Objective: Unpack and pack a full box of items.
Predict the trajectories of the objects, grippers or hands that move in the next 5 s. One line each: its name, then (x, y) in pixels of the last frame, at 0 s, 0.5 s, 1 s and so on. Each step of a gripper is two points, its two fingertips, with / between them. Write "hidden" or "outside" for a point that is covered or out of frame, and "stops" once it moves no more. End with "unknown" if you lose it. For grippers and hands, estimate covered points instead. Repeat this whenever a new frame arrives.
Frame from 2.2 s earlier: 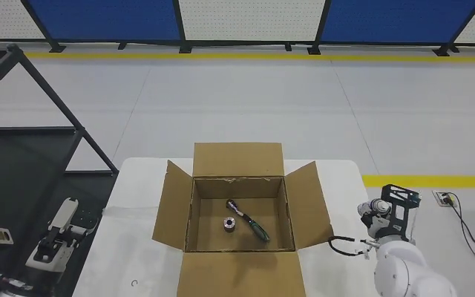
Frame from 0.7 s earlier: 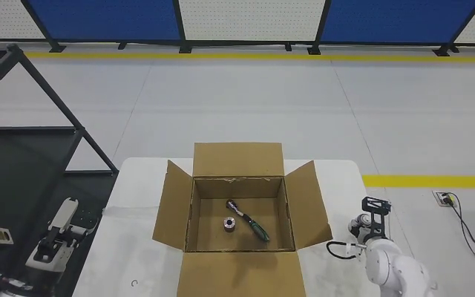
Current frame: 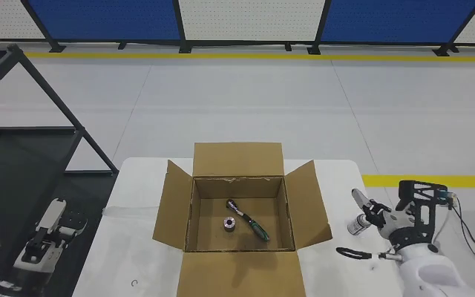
silver metal socket: (229, 224) (229, 224) (229, 224) hidden hidden hidden hidden (240, 203) (280, 194) (321, 185) (346, 206)
robot's left gripper: (75, 214)/(59, 201) (76, 221)/(59, 212) (77, 222)/(59, 213) (85, 221)/(67, 216) (75, 221)/(49, 215) (76, 221)/(51, 214) (81, 221)/(57, 214) (96, 220)/(78, 213) (101, 223)/(86, 216) stops
robot's right gripper: (352, 191)/(410, 200) (248, 225)/(298, 202) (235, 224)/(283, 204) (207, 225)/(245, 199) (214, 227)/(243, 208) (221, 228)/(236, 218) (222, 215)/(230, 210) (228, 204)/(238, 199) (230, 203)/(240, 198) (305, 172)/(317, 172) (348, 202)/(360, 204)

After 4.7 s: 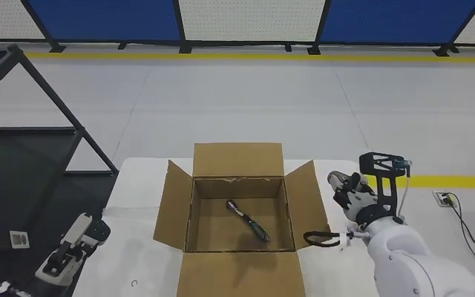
silver metal socket: (337, 181) (350, 215) hidden hidden hidden hidden (327, 235) hidden (327, 235) stops
robot's right gripper: (335, 176)/(348, 178) (347, 216)/(359, 218) (329, 233)/(339, 234) (324, 232)/(334, 233) (319, 232)/(339, 235) (338, 204)/(361, 210) (300, 175)/(325, 173) (240, 204)/(262, 195) (234, 217)/(271, 204) (231, 222)/(268, 206) (236, 221)/(261, 208)

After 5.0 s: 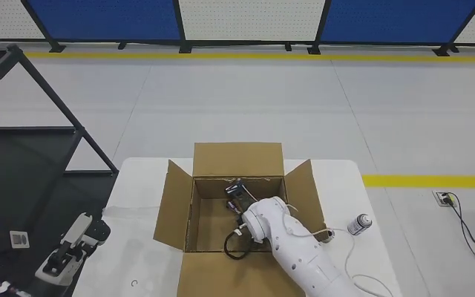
green-handled ratchet wrench: (249, 221) (250, 218) (251, 215) (254, 212) (263, 209) (290, 216) (329, 229) (368, 242) (366, 255) (353, 268) (347, 267)
robot's right gripper: (236, 221)/(261, 208) (246, 220)/(249, 218) (244, 211)/(246, 210) (245, 212)/(247, 211) (249, 196)/(252, 194) (261, 197)/(263, 196) (304, 188)/(306, 187) (374, 221)/(377, 221) (359, 259)/(361, 259) (349, 259)/(351, 259) (344, 257)/(351, 257)

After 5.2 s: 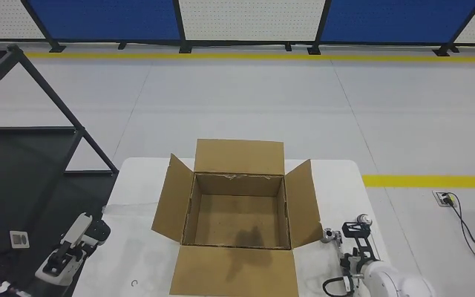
robot's left gripper: (101, 223)/(86, 216) (101, 223)/(86, 216) (100, 222)/(83, 215) (86, 223)/(68, 216) (85, 221)/(66, 214) (84, 222)/(64, 216) (80, 225)/(59, 220) (90, 227)/(109, 232) (106, 213)/(143, 228) (119, 208)/(159, 225) (148, 210)/(148, 210)
robot's right gripper: (338, 255)/(357, 256) (340, 247)/(360, 249) (329, 226)/(366, 227) (309, 223)/(333, 215) (290, 220)/(314, 213) (283, 228)/(305, 218) (279, 225)/(302, 213) (294, 219)/(316, 208) (312, 225)/(333, 216) stops

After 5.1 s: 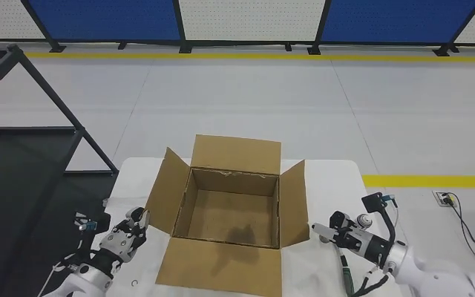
open cardboard box: (229, 209) (220, 214) (219, 217) stops
robot's left gripper: (148, 210)/(148, 210) (136, 216)/(137, 216) (138, 222)/(138, 222) (131, 221)/(140, 224) (96, 215)/(137, 226) (79, 212)/(116, 224) (87, 211)/(122, 224) (87, 212)/(121, 224) (75, 213)/(107, 222) (77, 210)/(110, 219) (76, 209)/(109, 218)
robot's right gripper: (313, 227)/(334, 219) (310, 225)/(331, 217) (311, 222)/(333, 215) (331, 231)/(365, 226) (332, 234)/(370, 230) (343, 232)/(380, 229) (336, 269)/(372, 252) (330, 272)/(366, 251) (339, 261)/(355, 255) (339, 262)/(352, 256) (344, 256)/(345, 256)

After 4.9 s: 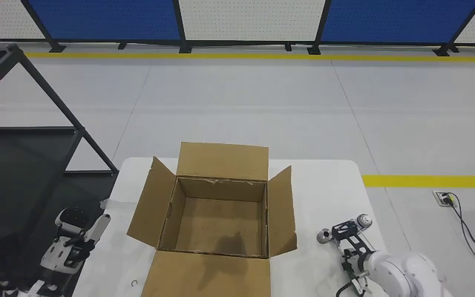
green-handled ratchet wrench: (347, 264) (359, 250) (358, 250) (304, 223) (259, 209) (228, 208) (224, 215) (222, 223) stops
robot's left gripper: (76, 210)/(108, 218) (77, 207)/(110, 216) (79, 208)/(112, 217) (55, 206)/(87, 207) (14, 223)/(43, 218) stops
robot's right gripper: (344, 259)/(345, 258) (355, 242)/(356, 242) (352, 241)/(353, 241) (319, 214)/(320, 214) (228, 201)/(229, 200) (224, 201)/(225, 200) (214, 210)/(214, 209) (218, 217)/(218, 216) (215, 226)/(225, 213) (203, 210)/(213, 196) (218, 211)/(230, 194)

